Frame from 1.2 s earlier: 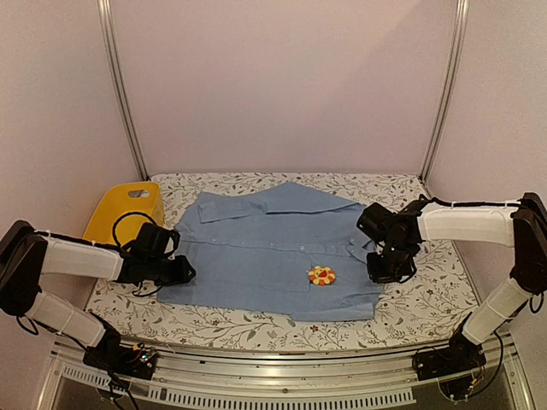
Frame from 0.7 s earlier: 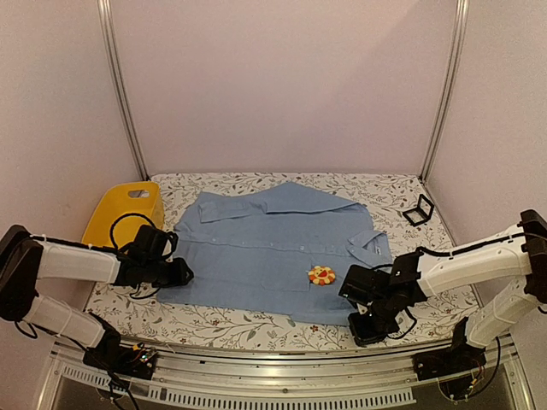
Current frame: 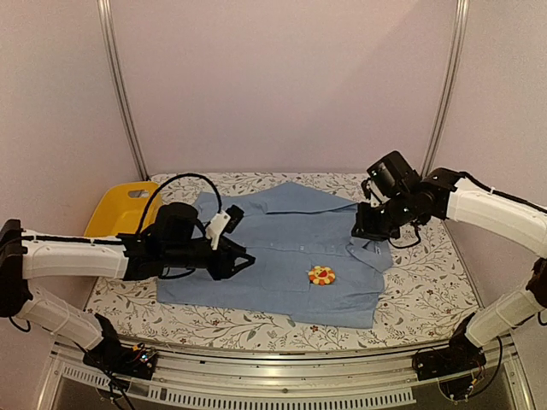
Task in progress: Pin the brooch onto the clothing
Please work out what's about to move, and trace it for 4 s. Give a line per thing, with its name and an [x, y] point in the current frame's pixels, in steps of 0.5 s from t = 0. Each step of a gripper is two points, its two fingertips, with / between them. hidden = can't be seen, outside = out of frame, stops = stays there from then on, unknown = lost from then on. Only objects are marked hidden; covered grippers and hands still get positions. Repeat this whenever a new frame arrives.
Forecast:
robot's left gripper: [246, 254]/[254, 262] [344, 311]/[340, 336] [347, 321]/[344, 332] [349, 329]/[349, 329] [346, 324]/[341, 340] [267, 249]/[274, 258] [215, 262]/[227, 264] [205, 254]/[218, 256] [176, 220]/[206, 222]
robot's right gripper: [351, 236]/[356, 237] [364, 214]/[378, 214] [361, 211]/[363, 211] [359, 205]/[359, 205] [356, 203]/[366, 203] [374, 204]/[376, 203] [367, 298]/[367, 298] [377, 289]/[382, 289] [398, 201]/[427, 209]

